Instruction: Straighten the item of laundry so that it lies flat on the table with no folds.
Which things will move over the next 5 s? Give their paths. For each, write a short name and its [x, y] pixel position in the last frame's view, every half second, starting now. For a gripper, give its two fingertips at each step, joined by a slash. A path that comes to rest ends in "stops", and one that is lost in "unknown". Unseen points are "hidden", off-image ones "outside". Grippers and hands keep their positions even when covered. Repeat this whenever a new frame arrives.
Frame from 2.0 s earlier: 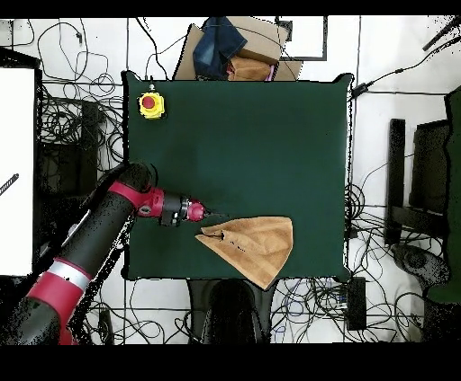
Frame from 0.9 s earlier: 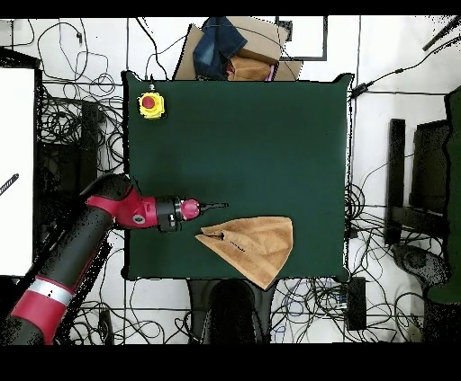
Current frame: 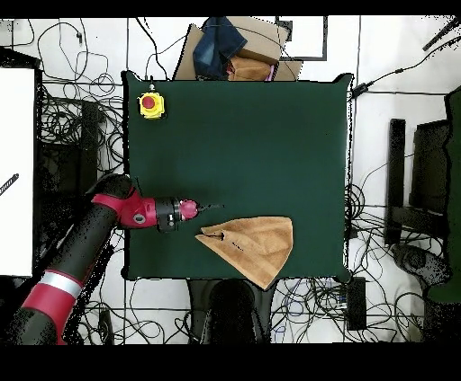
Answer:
gripper: [220, 205]/[221, 204] [205, 201]/[209, 201] [191, 200]/[195, 200] [193, 207]/[198, 208] [203, 216]/[207, 217] [210, 225]/[214, 225] [215, 234]/[218, 234] [215, 243]/[218, 243] [213, 243]/[215, 244] [210, 244]/[213, 244] [206, 241]/[208, 241]

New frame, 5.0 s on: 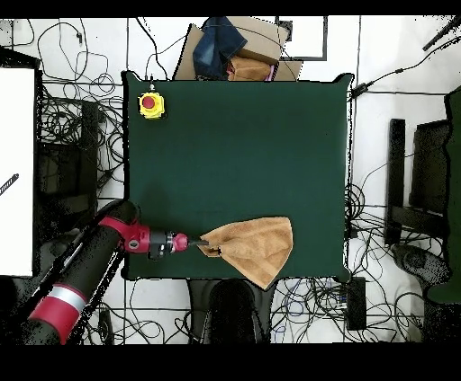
gripper: [206, 241]/[208, 241] [194, 236]/[197, 236] [189, 234]/[191, 234] [193, 236]/[195, 235] [199, 239]/[201, 238] [199, 239]/[202, 239] [200, 239]/[202, 238] [207, 237]/[209, 237] [214, 238]/[216, 237] stops

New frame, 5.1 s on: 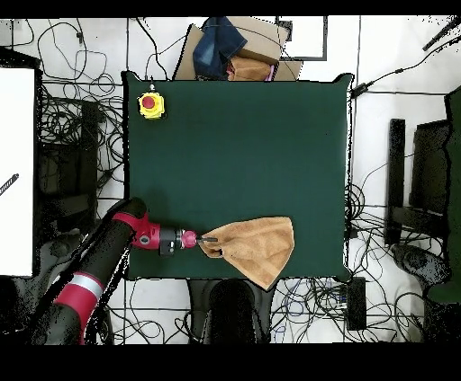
tan towel: [256, 247] [256, 247] [256, 247] [257, 246] [258, 240] [255, 235] [250, 230] [247, 223] [245, 214] [243, 208] [243, 208]
gripper: [216, 238]/[217, 238] [217, 238]/[217, 238] [217, 238]/[217, 238] [221, 232]/[221, 232] [229, 215]/[229, 215] [229, 198]/[229, 198] [227, 190]/[227, 190] [229, 183]/[229, 183] [228, 171]/[228, 171] [227, 166]/[227, 166] [224, 167]/[226, 168]

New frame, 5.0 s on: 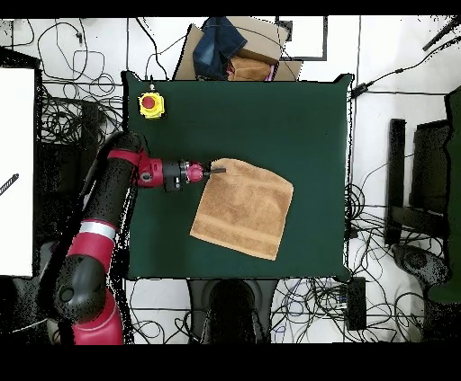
gripper: [224, 167]/[226, 168] [222, 166]/[224, 167] [211, 171]/[213, 172] [192, 178]/[194, 179] [187, 172]/[187, 175] [203, 150]/[203, 154] [232, 135]/[235, 138] [256, 142]/[263, 144] [269, 148]/[280, 148] [263, 147]/[276, 147] [250, 146]/[263, 148]

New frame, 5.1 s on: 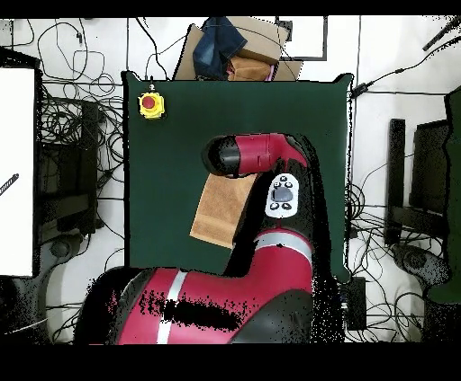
gripper: [246, 147]/[259, 149] [233, 146]/[246, 147] [233, 149]/[246, 149] [240, 153]/[253, 152] [238, 157]/[250, 157] [239, 162]/[251, 162] [245, 166]/[257, 166] [240, 166]/[252, 165] [247, 168]/[259, 168] [265, 165]/[278, 165] [273, 170]/[286, 170]

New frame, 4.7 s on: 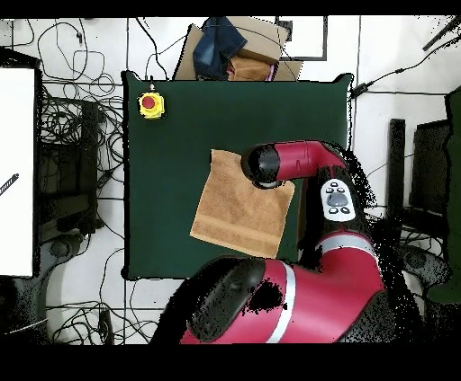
tan towel: [242, 206] [242, 206] [242, 206] [242, 206] [242, 205] [243, 204] [243, 202] [243, 201] [244, 201] [245, 198] [256, 185]
gripper: [271, 165]/[284, 165] [272, 173]/[284, 173] [269, 178]/[281, 177] [270, 179]/[281, 178] [269, 179]/[281, 178] [270, 176]/[281, 175] [271, 175]/[283, 174] [271, 175]/[283, 173] [272, 174]/[283, 173] [273, 173]/[285, 171] [289, 151]/[300, 148]

